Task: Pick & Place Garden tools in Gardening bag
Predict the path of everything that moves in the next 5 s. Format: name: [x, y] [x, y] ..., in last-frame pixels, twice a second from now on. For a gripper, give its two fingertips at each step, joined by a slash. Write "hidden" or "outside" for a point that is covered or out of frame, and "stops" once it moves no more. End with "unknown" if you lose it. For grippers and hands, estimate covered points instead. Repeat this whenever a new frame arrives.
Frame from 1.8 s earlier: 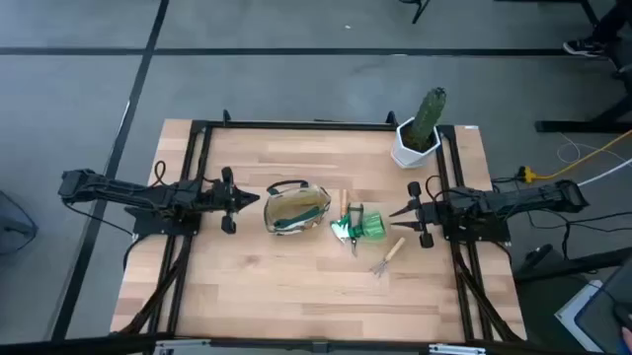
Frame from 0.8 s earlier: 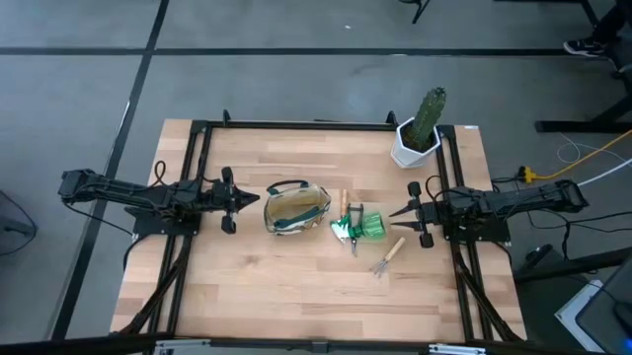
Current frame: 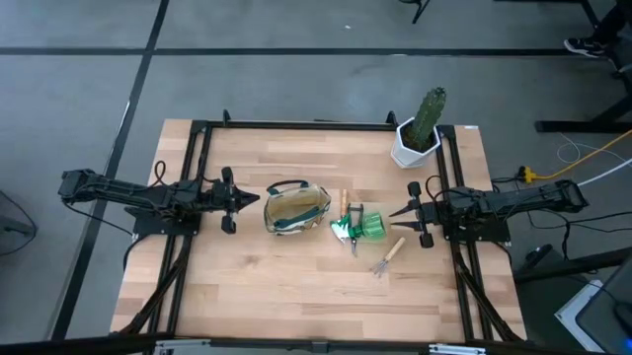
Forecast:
right gripper: [389, 216]/[391, 224] [389, 216]/[391, 224] [390, 220]/[393, 228] [391, 224]/[395, 232] [391, 223]/[395, 231] [389, 218]/[395, 231] [380, 229]/[387, 242] [378, 261]/[389, 276] [385, 268]/[396, 285] [384, 260]/[394, 274] [386, 257]/[395, 269]

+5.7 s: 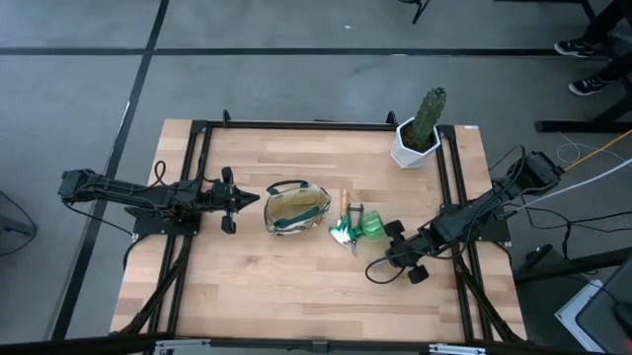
wooden-handled hand rake: [388, 257] [386, 262] [368, 264] [356, 245] [349, 232] [345, 224] [342, 217] [339, 209] [327, 211] [314, 215] [307, 214]
right gripper: [389, 253]/[396, 261] [385, 258]/[389, 264] [365, 261]/[367, 267] [353, 244]/[353, 248] [348, 231]/[347, 236] [346, 222]/[344, 229] [343, 215]/[341, 223] [340, 208]/[337, 216] [327, 209]/[325, 218] [314, 214]/[313, 223] [307, 214]/[306, 223]

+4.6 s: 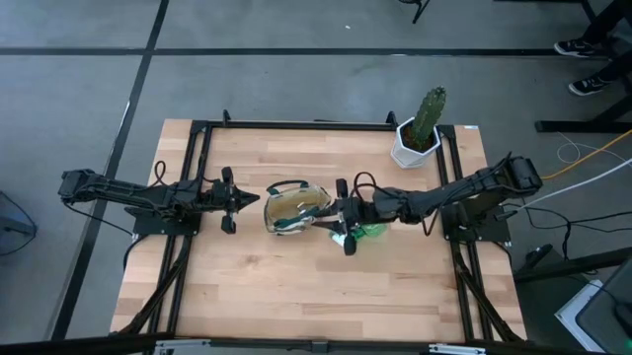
wooden-handled hand rake: [312, 215] [305, 214] [312, 204] [311, 180] [310, 181] [305, 195] [293, 190] [291, 199] [296, 202] [298, 205] hidden
right gripper: [312, 215]/[311, 224] [305, 214]/[305, 223] [311, 200]/[308, 209] [312, 178]/[308, 185] [311, 178]/[307, 185] [304, 192]/[303, 200] [293, 188]/[292, 196] [292, 196]/[292, 204] [298, 197]/[296, 206] [303, 196]/[301, 208] [323, 202]/[321, 212]

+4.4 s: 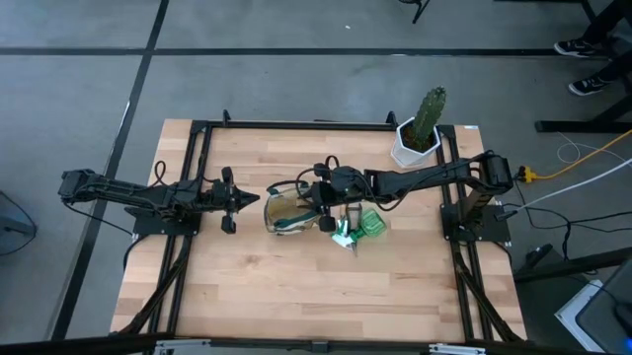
right gripper: [299, 195]/[297, 207] [319, 201]/[317, 212] [339, 207]/[337, 216] [343, 234]/[348, 247] [349, 232]/[354, 251] [351, 225]/[356, 247] [356, 221]/[361, 243] [360, 221]/[364, 241] [364, 222]/[368, 240] [366, 219]/[370, 238] [353, 209]/[355, 227]

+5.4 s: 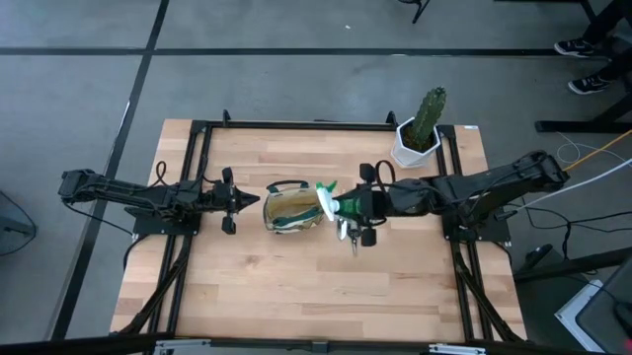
green spray bottle: [348, 205] [331, 195] [312, 199] [299, 204] stops
right gripper: [341, 197]/[340, 214] [323, 186]/[320, 203] [306, 190]/[304, 207] [294, 195]/[293, 213] [293, 195]/[293, 212] [295, 191]/[295, 208] [297, 192]/[298, 209] [297, 191]/[300, 214] [305, 184]/[308, 212] [317, 185]/[319, 209] [311, 191]/[312, 208]

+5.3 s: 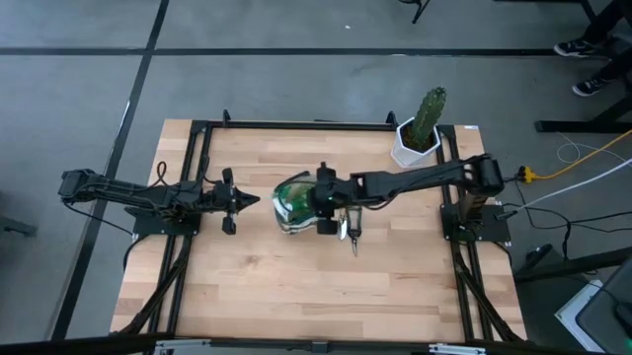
right gripper: [307, 194]/[308, 207] [305, 197]/[307, 208] [306, 199]/[309, 210] [341, 229]/[344, 243] [364, 248]/[366, 264] [362, 246]/[363, 261] [349, 228]/[348, 242] [348, 212]/[344, 226] [349, 209]/[344, 223] stops

